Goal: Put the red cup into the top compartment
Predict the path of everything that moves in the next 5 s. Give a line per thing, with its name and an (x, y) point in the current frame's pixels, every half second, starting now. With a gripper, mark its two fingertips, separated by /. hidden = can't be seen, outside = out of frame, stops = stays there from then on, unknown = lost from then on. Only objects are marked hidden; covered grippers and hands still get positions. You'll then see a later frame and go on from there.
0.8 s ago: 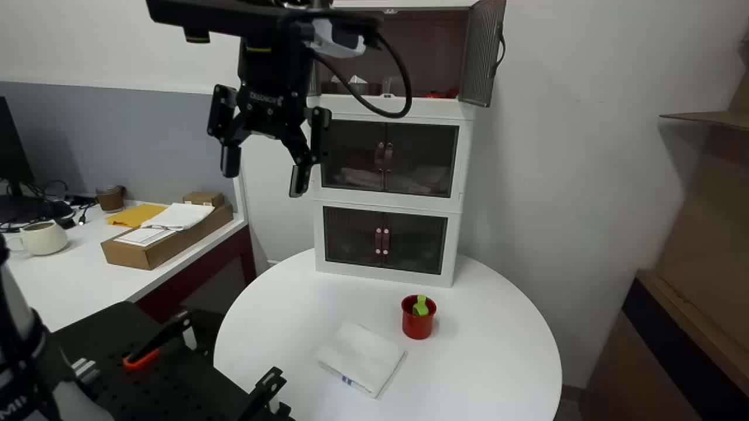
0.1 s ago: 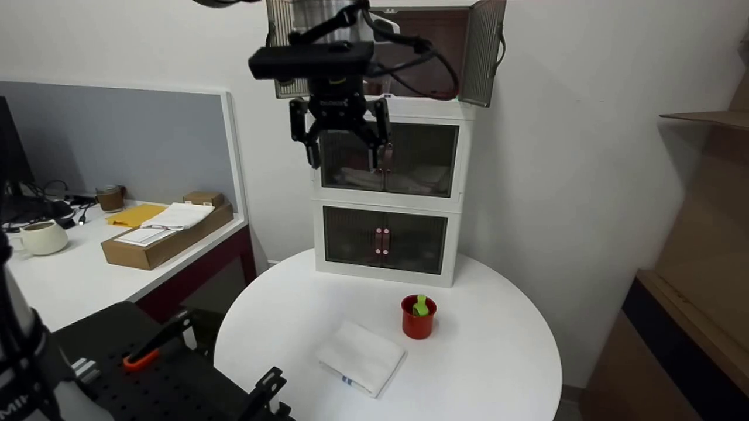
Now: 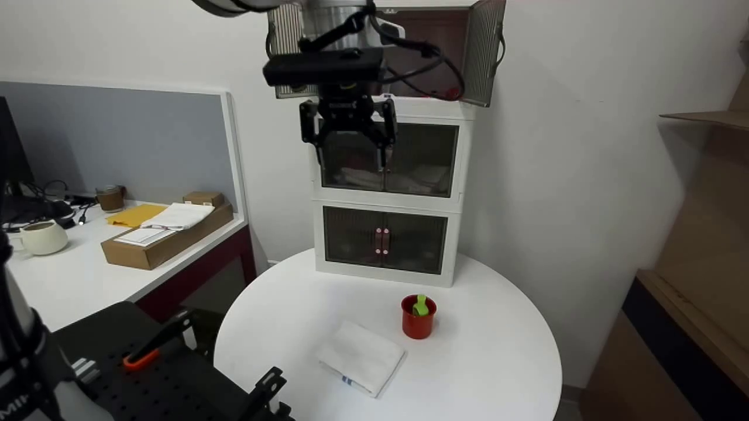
red cup with green item: (418, 317) (418, 317) (418, 317) (418, 317) (418, 317) (418, 317) (417, 316) (408, 310) (397, 292) (393, 241) (404, 185)
gripper: (382, 168)/(332, 168) (402, 189)/(361, 189) (416, 238)/(380, 237) (414, 270)/(380, 272) (418, 284)/(387, 292) (415, 304)/(384, 312) (413, 311)/(388, 317) (403, 316)/(397, 317) (382, 291)/(380, 292) (378, 248)/(376, 249) (393, 188)/(390, 189)

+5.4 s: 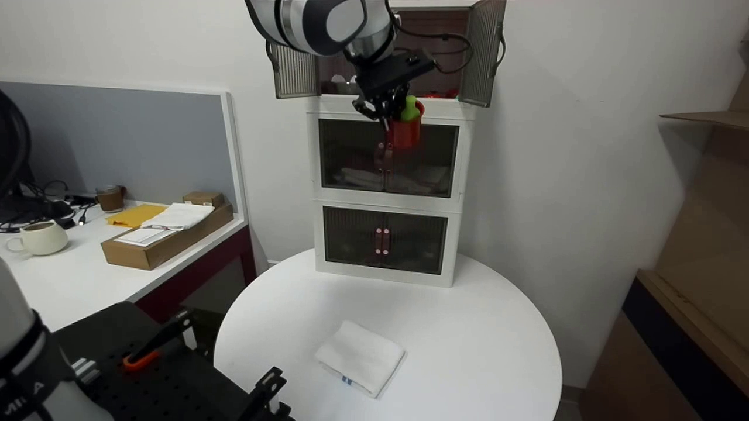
red cup with green item: (405, 124) (416, 69) (427, 43) (426, 67) (427, 78) (428, 86) (432, 87) (433, 86) (429, 88) (425, 92) (425, 92)
gripper: (391, 129)/(389, 130) (400, 74)/(397, 75) (413, 50)/(410, 51) (413, 71)/(411, 72) (413, 80)/(411, 80) (415, 90)/(413, 91) (420, 90)/(416, 91) (430, 77)/(409, 84) (433, 62)/(403, 73) (424, 45)/(393, 55) (415, 48)/(380, 51)

